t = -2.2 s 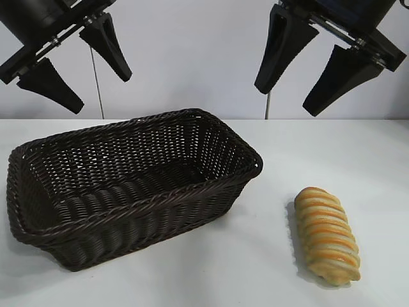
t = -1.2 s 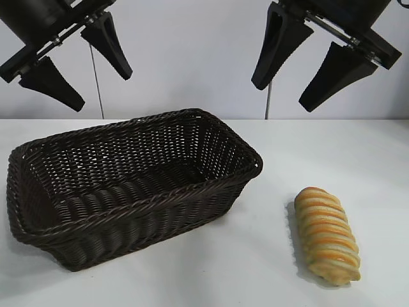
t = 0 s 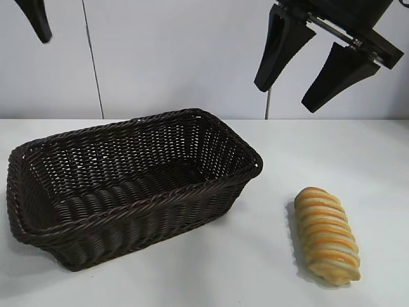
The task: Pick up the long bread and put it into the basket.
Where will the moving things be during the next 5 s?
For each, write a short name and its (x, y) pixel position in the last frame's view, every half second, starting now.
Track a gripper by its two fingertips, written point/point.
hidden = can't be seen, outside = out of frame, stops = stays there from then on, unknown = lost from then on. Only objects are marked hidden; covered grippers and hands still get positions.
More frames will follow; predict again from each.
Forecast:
dark brown wicker basket: (132, 187) (132, 187) (132, 187) (132, 188) (131, 184) (130, 155) (125, 130) (126, 164) (127, 175) stops
left gripper: (0, 64)/(46, 42) (0, 117)/(28, 101) (0, 158)/(29, 144) (4, 193)/(42, 179) (17, 210)/(49, 201) (22, 167)/(43, 161) (20, 137)/(39, 132) (35, 171)/(55, 166) (29, 173)/(69, 171) (17, 166)/(75, 165) (8, 113)/(50, 109)

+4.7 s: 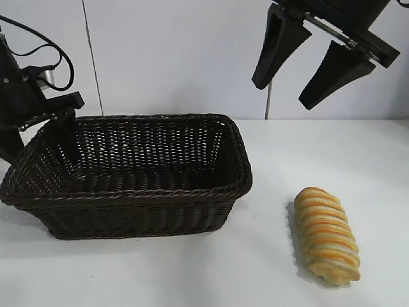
left gripper: (14, 164)/(75, 164) (5, 85)/(35, 79) (0, 37)/(11, 28) outside outside outside outside outside outside outside outside
right gripper: (259, 88)/(305, 108) (258, 87)/(305, 108) (259, 87)/(306, 107) (262, 89)/(309, 107) (265, 91)/(313, 107) (265, 91)/(313, 107) (266, 91)/(314, 107) (318, 95)/(370, 97) (318, 141)/(369, 140) (314, 170)/(355, 169) (313, 195)/(342, 194)

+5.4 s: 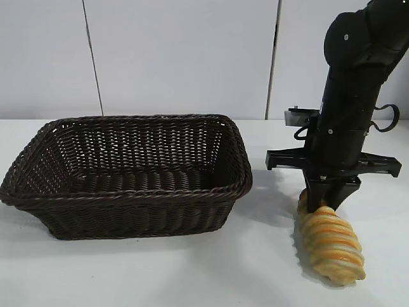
long ridged bread: (330, 237) (345, 153) (314, 49) (225, 44) (156, 60) (146, 142) (109, 153) (90, 155) stops
right gripper: (313, 212)/(332, 211) (328, 127)/(346, 126) (301, 22)/(319, 21) (211, 11)/(230, 10) (139, 24)/(157, 23) (132, 118)/(147, 116) (119, 128)/(155, 122) (114, 109)/(165, 102) outside outside outside

